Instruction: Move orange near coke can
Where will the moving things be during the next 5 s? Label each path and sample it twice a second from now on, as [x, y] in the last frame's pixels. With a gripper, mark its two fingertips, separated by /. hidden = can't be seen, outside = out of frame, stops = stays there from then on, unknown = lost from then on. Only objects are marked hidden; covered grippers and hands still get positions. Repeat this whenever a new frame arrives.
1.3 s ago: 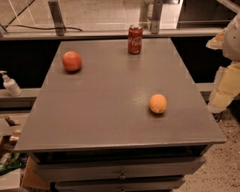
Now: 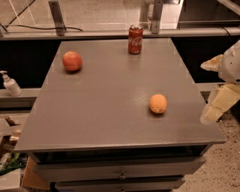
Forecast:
orange: [158, 104] [158, 104] [158, 104] [158, 104] [158, 104] [158, 104] [158, 103] [158, 101] [158, 94] [161, 83] [164, 72]
robot gripper: [201, 66]/[204, 121] [190, 73]/[191, 125] [179, 78]/[179, 127] [177, 79]/[175, 127] [172, 80]/[169, 128] [166, 81]/[161, 128] [160, 88]/[156, 121] [156, 93]/[153, 113] [156, 87]/[153, 104] [160, 77]/[155, 92] [163, 67]/[158, 81]

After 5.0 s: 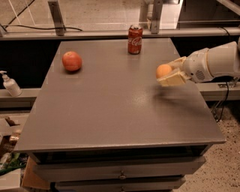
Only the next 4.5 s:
orange: [164, 72] [161, 67] [157, 59] [152, 53] [145, 49] [143, 49] [142, 49] [142, 50] [143, 51] [142, 52]
robot gripper: [163, 67]/[158, 81] [160, 62]/[155, 75] [156, 55]/[151, 67] [151, 48]/[145, 60] [145, 45]/[138, 55] [143, 45]/[137, 55] [142, 45]/[136, 55] [142, 46]/[135, 55] [151, 39]/[132, 65] [157, 39]/[137, 65]

